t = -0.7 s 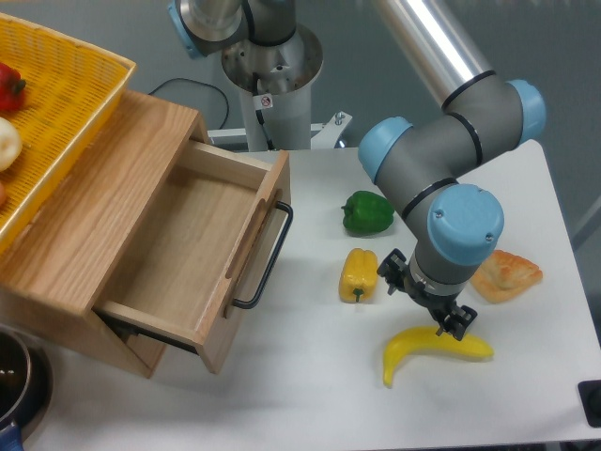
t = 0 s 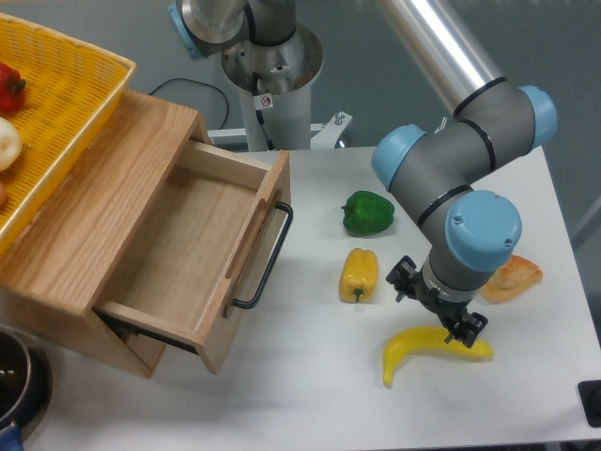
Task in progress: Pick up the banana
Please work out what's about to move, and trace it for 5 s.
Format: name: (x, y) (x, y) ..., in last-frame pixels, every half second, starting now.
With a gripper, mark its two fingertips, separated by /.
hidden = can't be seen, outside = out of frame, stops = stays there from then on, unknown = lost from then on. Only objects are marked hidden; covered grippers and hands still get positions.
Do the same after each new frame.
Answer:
gripper: (448, 336)/(403, 298) (456, 339)/(410, 303) (453, 354)/(408, 318) (440, 358)/(402, 318) (469, 354)/(447, 306) (490, 356)/(467, 309) (506, 354)/(485, 309) (496, 361)/(474, 314) (486, 340)/(462, 295) (480, 352)/(457, 308) (496, 353)/(473, 308)

